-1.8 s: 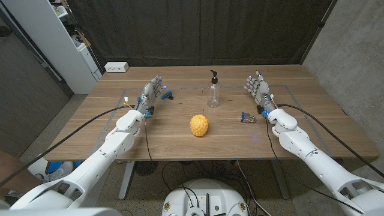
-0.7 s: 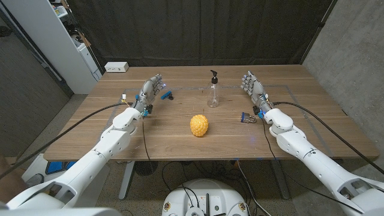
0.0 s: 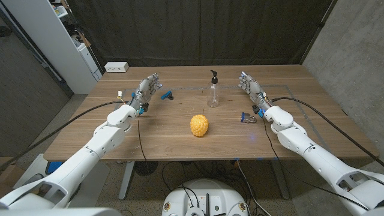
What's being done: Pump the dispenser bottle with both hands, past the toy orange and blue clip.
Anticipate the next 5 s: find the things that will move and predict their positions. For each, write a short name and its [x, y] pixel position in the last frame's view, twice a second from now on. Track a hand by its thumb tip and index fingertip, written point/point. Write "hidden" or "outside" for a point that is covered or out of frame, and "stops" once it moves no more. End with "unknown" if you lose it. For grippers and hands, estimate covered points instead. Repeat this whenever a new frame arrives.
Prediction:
right robot hand: [242, 73]/[241, 76] [237, 77]/[238, 76] [232, 81]/[236, 77] [226, 86]/[233, 77] [221, 89]/[228, 78] [216, 92]/[224, 79] [213, 94]/[220, 79] [211, 95]/[217, 79] [209, 95]/[214, 81] [208, 95]/[212, 84] [208, 95]/[211, 86]

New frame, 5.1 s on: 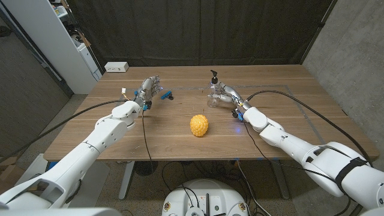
clear pump dispenser bottle: [213, 92] [213, 92] [214, 91] [216, 90] [219, 89] [222, 88] [226, 88] [229, 88] stops
left robot hand: [153, 78]/[158, 77] [153, 78]/[159, 77] [155, 78]/[160, 77] [157, 76]/[162, 75] [160, 75]/[165, 73] [165, 72]/[170, 70] [174, 67]/[179, 65] [182, 62]/[187, 59] [192, 57]/[195, 53] [203, 54]/[205, 50] [213, 54]/[214, 49]
right robot hand: [208, 95]/[211, 86] [207, 95]/[210, 86] [208, 95]/[210, 86] [210, 93]/[213, 84] [212, 92]/[216, 83] [215, 91]/[218, 82] [218, 90]/[221, 81] [222, 90]/[224, 81] stops

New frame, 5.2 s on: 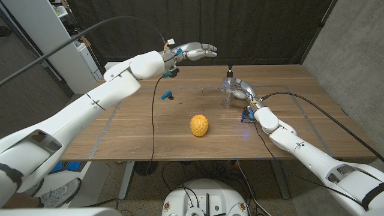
left robot hand: [217, 55]/[217, 49] [222, 59]/[222, 53] [225, 61]/[224, 54] [226, 62]/[225, 55] [225, 64]/[226, 57] [224, 65]/[226, 58] [224, 66]/[228, 59] [224, 70]/[229, 63] [226, 71]/[231, 65] stops

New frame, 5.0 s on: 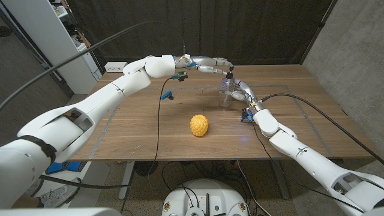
left robot hand: [227, 73]/[233, 66] [226, 74]/[232, 67] [226, 75]/[233, 69] [226, 77]/[233, 71] [226, 78]/[232, 73] [226, 80]/[232, 74] [226, 80]/[232, 74] [226, 79]/[232, 73] [224, 77]/[230, 72] stops

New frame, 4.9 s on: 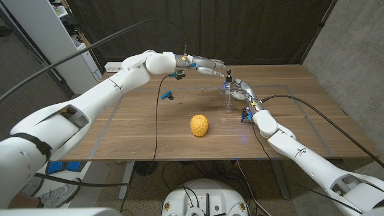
clear pump dispenser bottle: [229, 94] [229, 93] [229, 93] [229, 93] [230, 91] [229, 89] [228, 87] [226, 86] stops
left robot hand: [224, 76]/[230, 71] [223, 73]/[227, 67] [222, 68]/[226, 64] [217, 62]/[220, 58] [208, 58]/[209, 53] [196, 56]/[198, 52] [184, 53]/[186, 50] [175, 56]/[177, 52] [166, 59]/[169, 57] [158, 63]/[162, 62] [153, 68]/[157, 67]
right robot hand: [221, 91]/[224, 85] [221, 91]/[225, 83] [221, 91]/[225, 83] [221, 91]/[225, 83] [221, 88]/[226, 80] [220, 86]/[224, 79] [220, 85]/[223, 77] stops

